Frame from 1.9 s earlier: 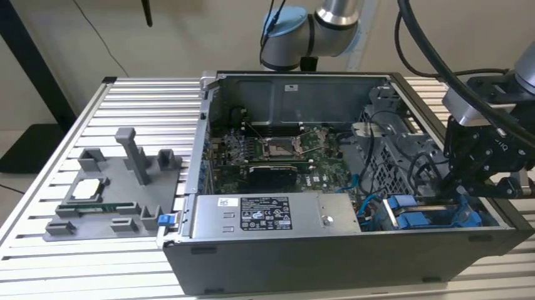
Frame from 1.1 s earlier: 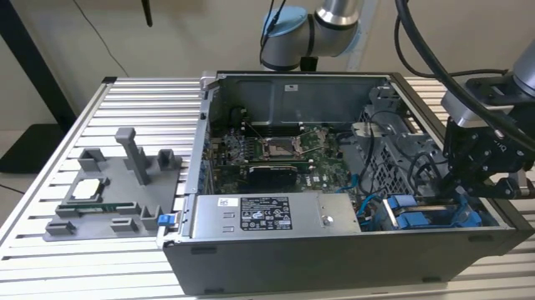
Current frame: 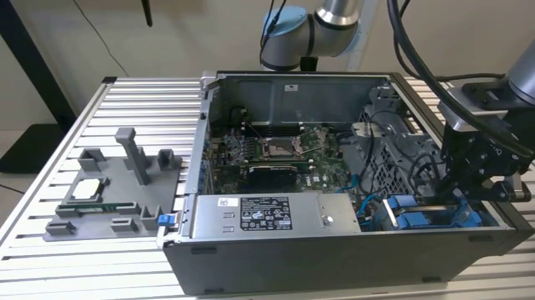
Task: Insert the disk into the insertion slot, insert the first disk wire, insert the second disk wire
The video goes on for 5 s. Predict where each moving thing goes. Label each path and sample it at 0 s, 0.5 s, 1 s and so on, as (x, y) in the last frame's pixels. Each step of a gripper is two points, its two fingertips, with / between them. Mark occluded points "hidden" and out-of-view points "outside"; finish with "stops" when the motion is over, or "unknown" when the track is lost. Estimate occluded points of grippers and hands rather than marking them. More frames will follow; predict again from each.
gripper: (445, 193)/(445, 193) (443, 195)/(443, 195) (443, 195)/(443, 195) (443, 195)/(443, 195) (443, 195)/(443, 195) (443, 195)/(443, 195) (443, 195)/(443, 195) (443, 195)/(443, 195) (443, 195)/(443, 195) (434, 167)/(465, 217) (440, 159)/(472, 209)

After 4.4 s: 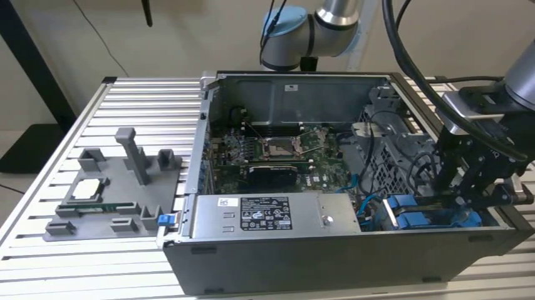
gripper: (434, 167)/(465, 217) (438, 161)/(470, 211) (446, 150)/(480, 201) (448, 147)/(483, 198) (450, 147)/(486, 197) (457, 146)/(493, 197) (464, 146)/(501, 196) (470, 145)/(509, 195) (470, 142)/(507, 193) (473, 153)/(494, 185) (477, 170)/(477, 170)

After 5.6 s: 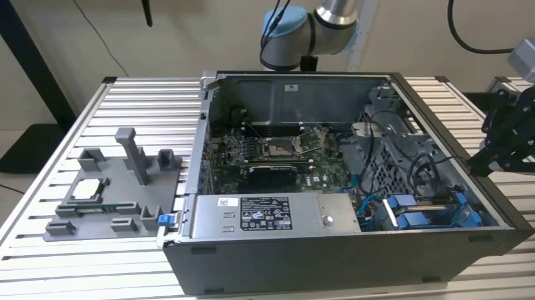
gripper: (475, 168)/(475, 168) (475, 167)/(475, 167) (475, 166)/(475, 166) (468, 165)/(468, 165) (462, 165)/(462, 165) (470, 167)/(470, 167) (479, 138)/(508, 190) (485, 144)/(514, 198) (483, 143)/(510, 197) (482, 142)/(506, 196) (483, 171)/(483, 171)

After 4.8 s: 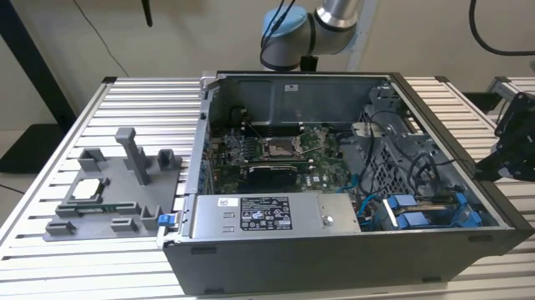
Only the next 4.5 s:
gripper: (483, 153)/(497, 187) (482, 171)/(482, 171) (482, 171)/(482, 171) (485, 144)/(506, 199) (486, 147)/(505, 201) (486, 146)/(502, 199) (486, 145)/(499, 198) (485, 146)/(496, 198) (475, 168)/(475, 168) (473, 165)/(473, 165)

